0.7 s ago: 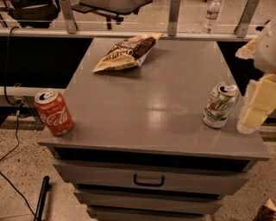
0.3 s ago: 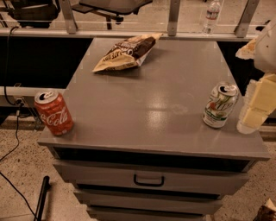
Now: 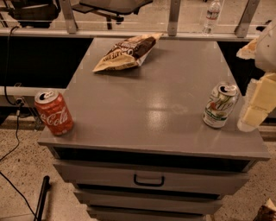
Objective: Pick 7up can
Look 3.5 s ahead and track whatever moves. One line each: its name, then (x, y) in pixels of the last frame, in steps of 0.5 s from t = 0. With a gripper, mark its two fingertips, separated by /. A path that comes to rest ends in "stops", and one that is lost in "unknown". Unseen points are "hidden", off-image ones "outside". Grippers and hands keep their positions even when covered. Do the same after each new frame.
white and green 7up can: (220, 105) (220, 105) (220, 105) (220, 106) (219, 109) (215, 102) (196, 96) (181, 93)
robot gripper: (244, 127)/(238, 54) (240, 119)/(237, 56) (232, 118)/(231, 67) (225, 117)/(225, 80) (220, 110)/(220, 88) (217, 104)/(216, 82) (199, 99)/(197, 75) (185, 98)/(182, 72)

